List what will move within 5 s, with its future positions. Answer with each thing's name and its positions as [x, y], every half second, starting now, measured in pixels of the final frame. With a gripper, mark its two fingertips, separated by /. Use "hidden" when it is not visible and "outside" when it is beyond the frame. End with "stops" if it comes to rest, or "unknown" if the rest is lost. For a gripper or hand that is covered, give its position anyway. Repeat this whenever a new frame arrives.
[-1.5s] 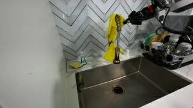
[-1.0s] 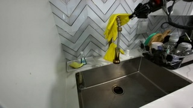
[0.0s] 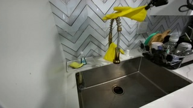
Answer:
yellow rubber glove: [130, 13] [146, 15] [161, 17] [152, 17] [157, 17] [152, 27] [146, 29] [139, 29] [133, 28] [132, 27] [129, 25]
gripper: [146, 9]/[146, 9] [154, 2]/[154, 2] outside outside outside [156, 6]/[156, 6] [150, 7]/[150, 7] [144, 8]/[144, 7] [137, 9]/[137, 9] [137, 9]/[137, 9] [134, 7]/[134, 7]

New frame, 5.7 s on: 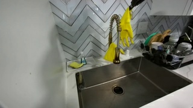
yellow rubber glove: [126, 28] [127, 29] [127, 32] [125, 35] [124, 37] [123, 40] [122, 44] [122, 47] [122, 47] [120, 46] [119, 46]
gripper: [129, 10]/[129, 10] [129, 11]/[129, 11] [128, 14]/[128, 14] [128, 17]/[128, 17] [126, 19]/[126, 19] [120, 22]/[120, 22] [118, 27]/[118, 27] [118, 32]/[118, 32] [114, 32]/[114, 32] [110, 32]/[110, 32] [109, 32]/[109, 32]

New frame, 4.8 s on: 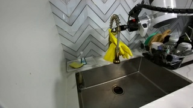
yellow rubber glove: [120, 46] [118, 46] [117, 46] [117, 47] [117, 47] [117, 45] [116, 46] [115, 48] [113, 52] stops
gripper: [109, 32]/[109, 32] [107, 34]/[107, 34] [105, 36]/[105, 36] [105, 35]/[105, 35] [106, 33]/[106, 33] [105, 32]/[105, 32] [101, 37]/[101, 37] [101, 38]/[101, 38] [103, 39]/[101, 37] [110, 38]/[107, 35] [122, 38]/[116, 37]

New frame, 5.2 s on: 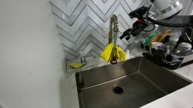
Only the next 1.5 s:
gripper: [126, 40]/[121, 39] [130, 40]/[124, 40] [135, 33]/[130, 33] [145, 19]/[143, 21]

